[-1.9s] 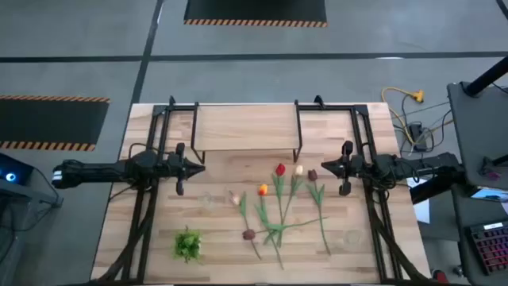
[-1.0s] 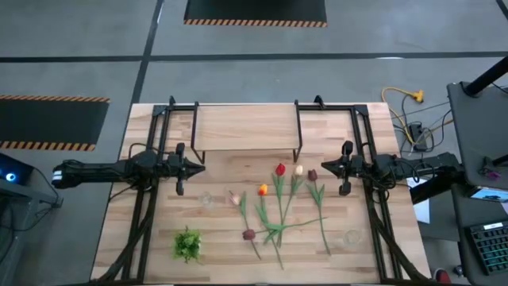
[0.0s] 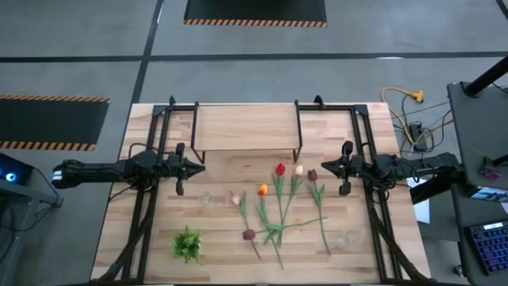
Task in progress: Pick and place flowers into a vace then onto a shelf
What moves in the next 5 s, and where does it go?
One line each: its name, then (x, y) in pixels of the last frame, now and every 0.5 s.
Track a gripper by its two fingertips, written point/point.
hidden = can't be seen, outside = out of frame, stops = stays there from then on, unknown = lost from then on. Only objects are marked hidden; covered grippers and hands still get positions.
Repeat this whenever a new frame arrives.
robot's right gripper: (320, 165)/(320, 165) (320, 165)/(320, 165) (320, 165)/(320, 165) (320, 165)/(320, 165) (321, 163)/(321, 163) (324, 160)/(324, 160) (314, 164)/(315, 159) (312, 180)/(318, 176) (314, 194)/(319, 189) (315, 196)/(321, 191) (317, 195)/(318, 194)

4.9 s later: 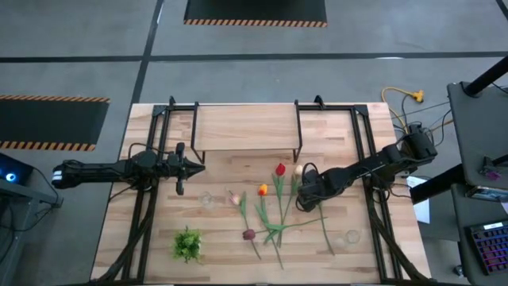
dark purple tulip: (320, 207) (320, 203) (319, 195) (317, 186) (321, 185) (331, 187) (341, 190) (340, 196) (340, 205) (347, 210) (350, 212)
robot's right gripper: (316, 195)/(318, 194) (318, 194)/(318, 194) (314, 184)/(314, 184) (309, 177)/(309, 177) (316, 177)/(316, 177) (334, 195)/(334, 195) (342, 199)/(342, 199) (337, 200)/(337, 200) (336, 210)/(336, 210) (344, 213)/(344, 213) (350, 215)/(350, 215)

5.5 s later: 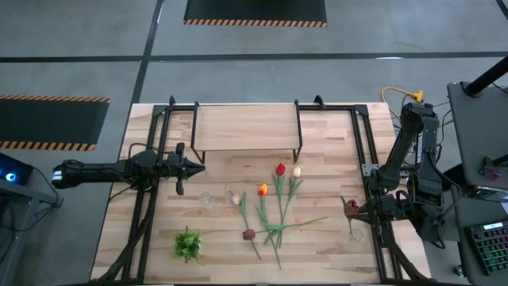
dark purple tulip: (351, 213) (352, 217) (358, 228) (354, 238) (347, 231) (344, 229) (344, 234) stops
robot's right gripper: (347, 216)/(347, 215) (348, 221)/(348, 220) (356, 239)/(353, 233) (374, 249)/(366, 238) (375, 227)/(367, 215) (364, 201)/(360, 189) (337, 197)/(336, 185) (304, 191)/(305, 175) (286, 173)/(292, 161) (276, 187)/(283, 176) (282, 190)/(291, 181)

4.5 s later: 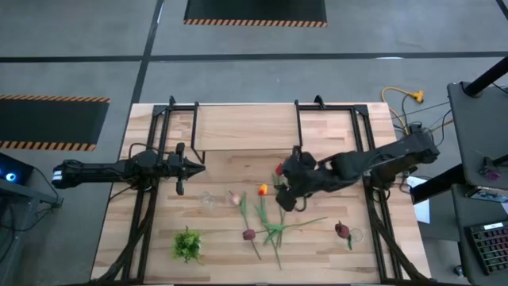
white tulip: (291, 198) (291, 198) (291, 198) (291, 198) (291, 198) (291, 200) (294, 197) (294, 191) (285, 180) (282, 174) (308, 176)
dark purple tulip: (279, 229) (279, 229) (279, 229) (279, 229) (279, 229) (279, 229) (291, 226) (301, 223) stops
robot's right gripper: (276, 187)/(283, 176) (282, 190)/(291, 181) (287, 192)/(295, 185) (288, 191)/(297, 186) (288, 191)/(297, 186) (291, 191)/(297, 187) (296, 188)/(296, 188) (287, 182)/(288, 181) (278, 166)/(278, 166) (273, 171)/(273, 170) (307, 175)/(307, 174)

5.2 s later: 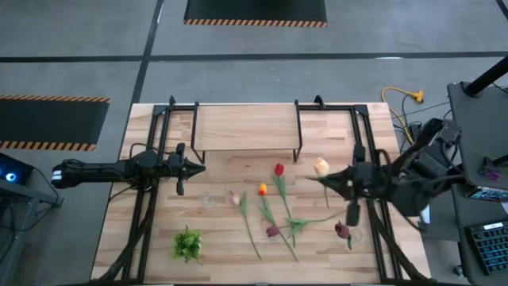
white tulip: (321, 176) (347, 204) (359, 222) (361, 228) (359, 226) (357, 229) (354, 231) stops
robot's right gripper: (319, 180)/(319, 180) (343, 208)/(343, 207) (356, 227)/(356, 227) (358, 230)/(358, 229) (353, 226)/(353, 226) (348, 227)/(348, 226) (357, 241)/(355, 230) (368, 231)/(364, 217) (354, 211)/(354, 196) (333, 223)/(332, 208) (312, 237)/(310, 222)

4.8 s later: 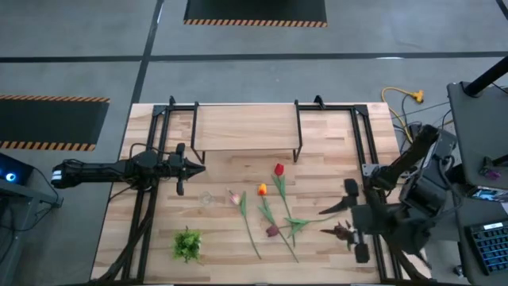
dark purple tulip: (301, 225) (301, 225) (301, 225) hidden hidden hidden hidden hidden hidden (302, 204) (315, 195)
robot's right gripper: (320, 230)/(319, 215) (299, 248)/(296, 231) (288, 246)/(285, 226) (282, 239)/(279, 224) (284, 232)/(281, 219) (283, 231)/(281, 220) (283, 230)/(281, 222) (282, 227)/(282, 225) (281, 225)/(281, 225) (274, 214)/(274, 214) (298, 188)/(298, 188)

